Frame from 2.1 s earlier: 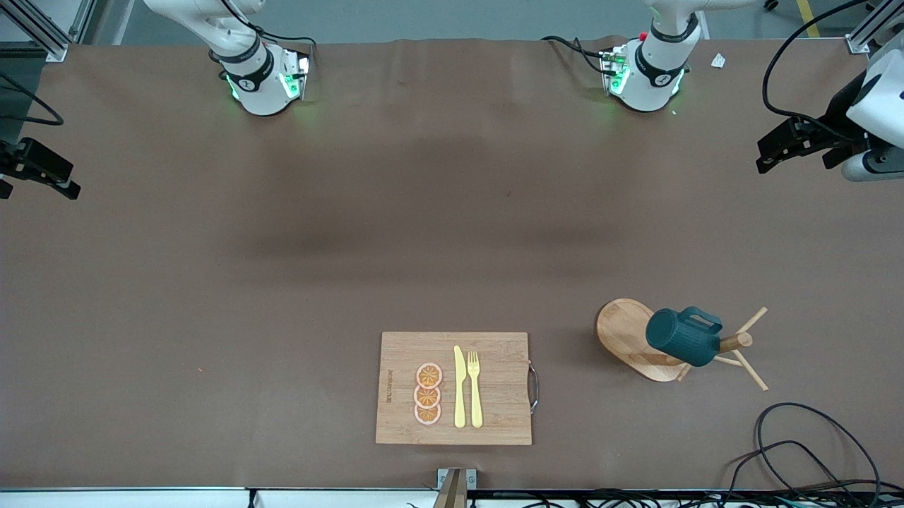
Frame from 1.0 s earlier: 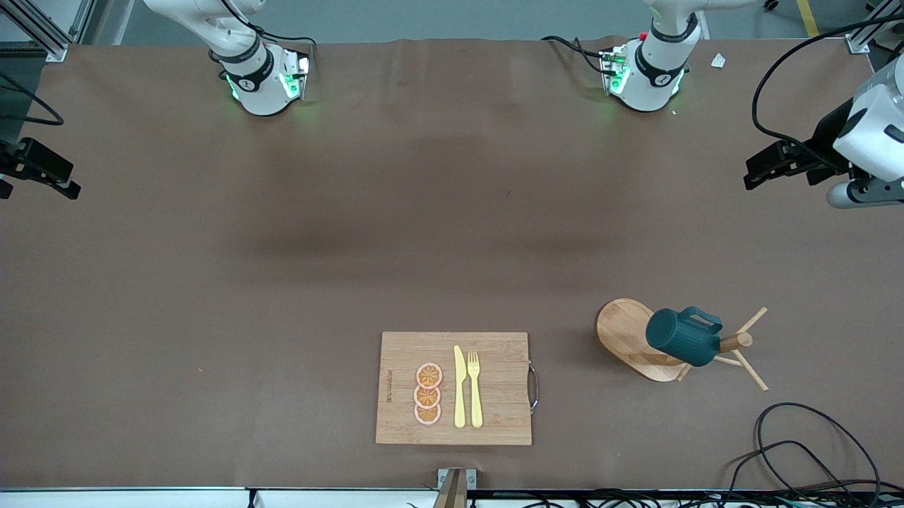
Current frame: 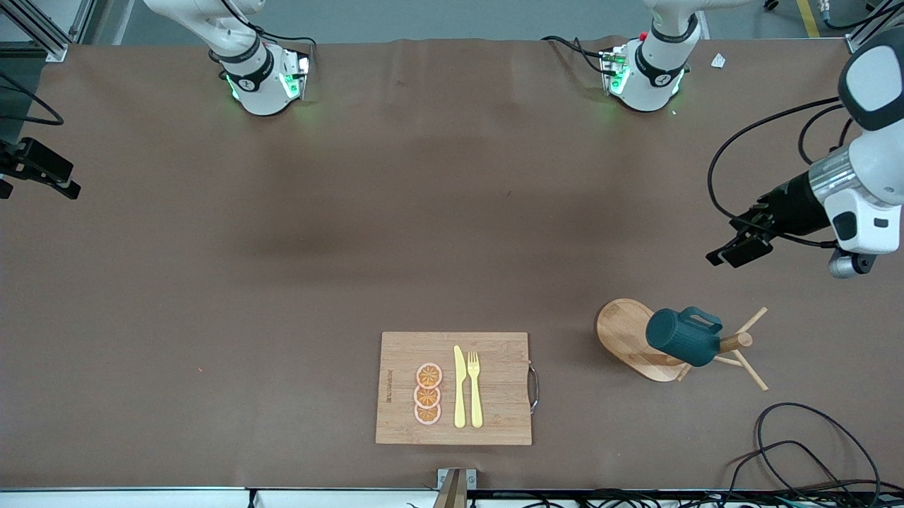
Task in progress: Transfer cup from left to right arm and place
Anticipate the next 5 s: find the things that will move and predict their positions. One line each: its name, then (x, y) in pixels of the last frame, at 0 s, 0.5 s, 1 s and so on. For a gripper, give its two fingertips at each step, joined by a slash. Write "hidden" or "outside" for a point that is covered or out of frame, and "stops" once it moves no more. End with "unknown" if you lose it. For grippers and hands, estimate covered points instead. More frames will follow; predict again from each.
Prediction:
dark teal cup: (684, 336) (684, 336) (684, 336) (684, 336) (684, 336) (684, 336) (684, 337) (685, 339) (660, 330) (598, 310) (536, 295)
robot's left gripper: (711, 259)/(733, 227) (699, 289)/(703, 252) (702, 316)/(700, 277) (699, 338)/(693, 297) (693, 351)/(687, 309) (687, 352)/(682, 311) (683, 352)/(678, 312) (682, 353)/(678, 318) (670, 351)/(669, 315) (581, 321)/(595, 288) (513, 298)/(539, 274)

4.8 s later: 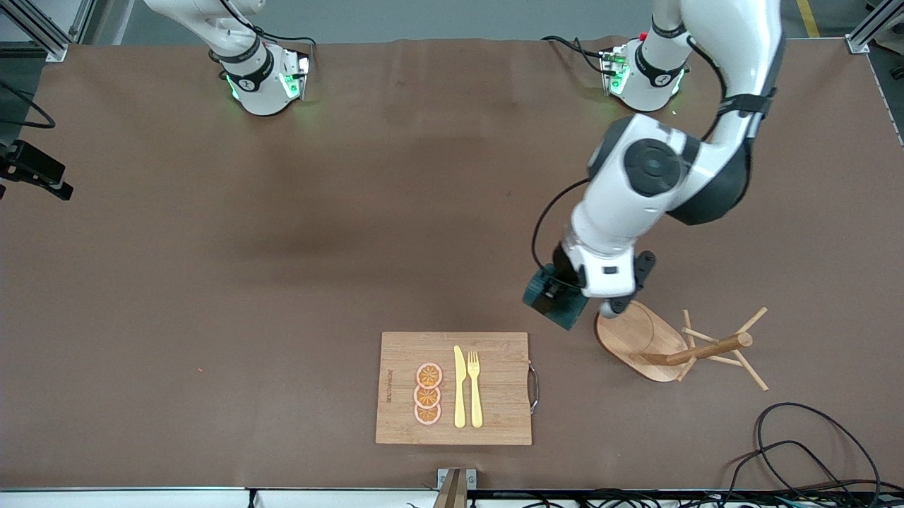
dark teal cup: (555, 298) (512, 292) (478, 283) (468, 276) (462, 267) stops
robot's left gripper: (536, 307)/(558, 278) (486, 292)/(514, 270) (453, 285)/(482, 267) (445, 284)/(474, 269) (441, 273)/(469, 258) (444, 271)/(473, 259) (436, 258)/(468, 244) (414, 205)/(445, 187) (421, 190)/(455, 166) (526, 237)/(568, 207) (632, 259)/(678, 231)
robot's right gripper: (4, 194)/(68, 195) (11, 198)/(73, 198) (10, 198)/(72, 198) (5, 199)/(66, 199) (5, 199)/(66, 199) (5, 200)/(66, 200) (5, 200)/(66, 200) (5, 200)/(65, 200) (17, 205)/(77, 203) (121, 230)/(172, 232) (265, 243)/(308, 260)

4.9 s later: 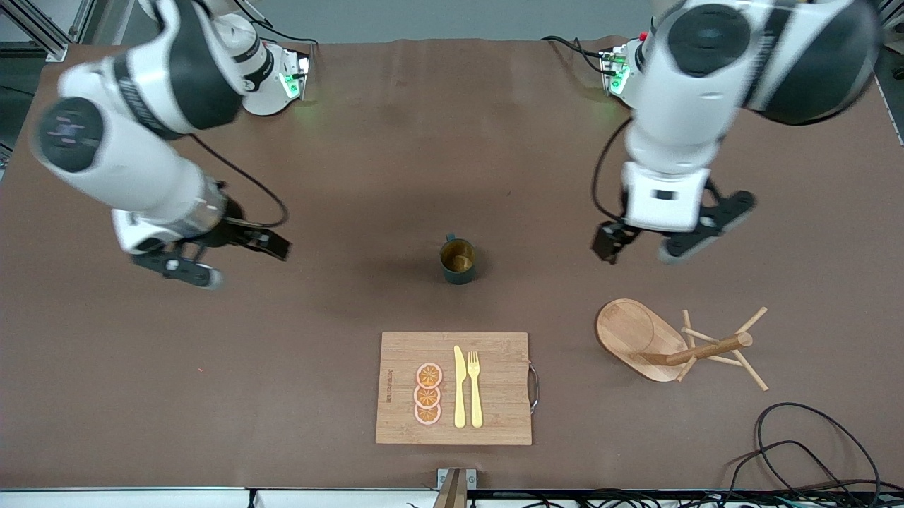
dark teal cup: (458, 261) (458, 261) (458, 261) (458, 261) (458, 261) (458, 269) (380, 311) (313, 324) (249, 332) (212, 337) (212, 336)
robot's left gripper: (611, 259)/(656, 230) (716, 224)/(771, 206) (772, 194)/(838, 193) (771, 184)/(835, 183) (776, 183)/(838, 182) (772, 180)/(834, 179) (768, 178)/(831, 177) (767, 176)/(830, 176) (767, 176)/(829, 176) (759, 175)/(822, 176) (751, 173)/(814, 175)
robot's right gripper: (240, 241)/(284, 255) (341, 256)/(377, 280) (415, 258)/(446, 283) (444, 257)/(475, 279) (457, 265)/(479, 281) (468, 271)/(472, 274) (398, 308)/(400, 309) (274, 335)/(276, 335) (210, 336)/(212, 336) (219, 337)/(222, 337) (182, 350)/(214, 349)

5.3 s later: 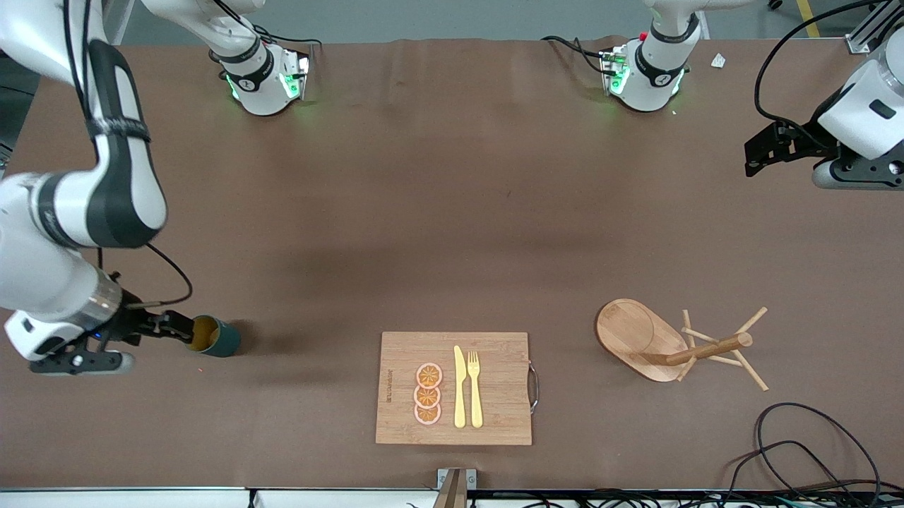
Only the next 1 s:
robot's right gripper: (138, 340)/(187, 338) (69, 272)/(124, 277) (54, 223)/(108, 228)

